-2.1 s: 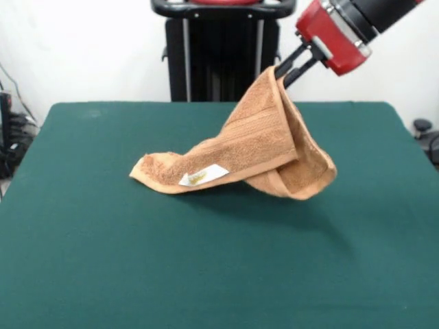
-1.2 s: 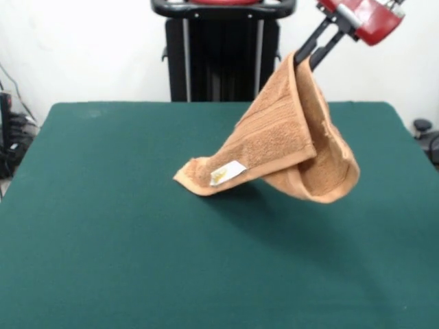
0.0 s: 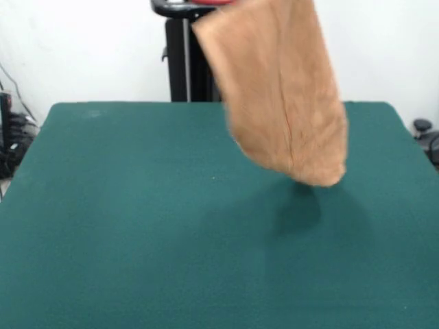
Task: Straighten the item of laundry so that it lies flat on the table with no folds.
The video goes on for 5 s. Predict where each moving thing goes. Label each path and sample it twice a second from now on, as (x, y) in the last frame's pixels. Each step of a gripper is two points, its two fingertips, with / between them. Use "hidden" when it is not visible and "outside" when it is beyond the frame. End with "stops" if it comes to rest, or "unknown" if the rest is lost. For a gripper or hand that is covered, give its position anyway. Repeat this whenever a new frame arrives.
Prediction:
orange towel: (283, 86) (230, 69) (235, 73) (232, 87) (226, 103) (179, 131) (145, 146) (123, 149) (111, 144) (102, 125) (101, 88)
gripper: outside outside outside outside outside (167, 10)/(167, 10) (110, 29)/(110, 29) (76, 38)/(76, 38) (68, 38)/(68, 38) (75, 13)/(75, 13) outside

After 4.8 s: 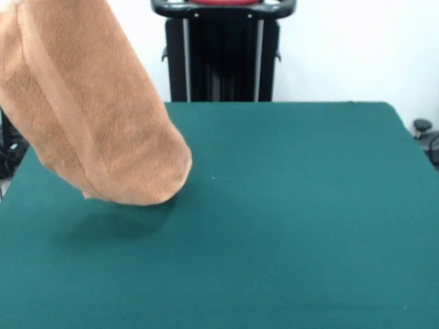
orange towel: (91, 104) (118, 63) (150, 74) (154, 90) (170, 111) (175, 108) (183, 89) (193, 66) (201, 65) (207, 80) (210, 88)
gripper: outside outside outside outside (171, 16)/(171, 16) (173, 11)/(173, 11) outside outside outside outside (213, 5)/(213, 5)

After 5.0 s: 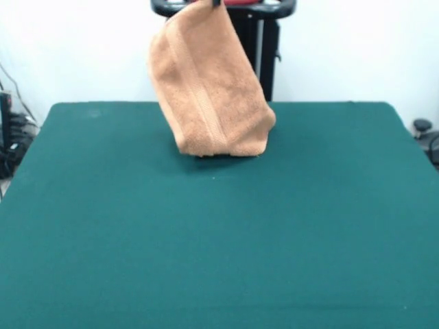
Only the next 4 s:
orange towel: (210, 88) (212, 78) (215, 65) (219, 72) (226, 71) (241, 59) (252, 48) (262, 44) (273, 47)
gripper: (213, 5)/(213, 5) outside outside outside outside outside outside outside outside

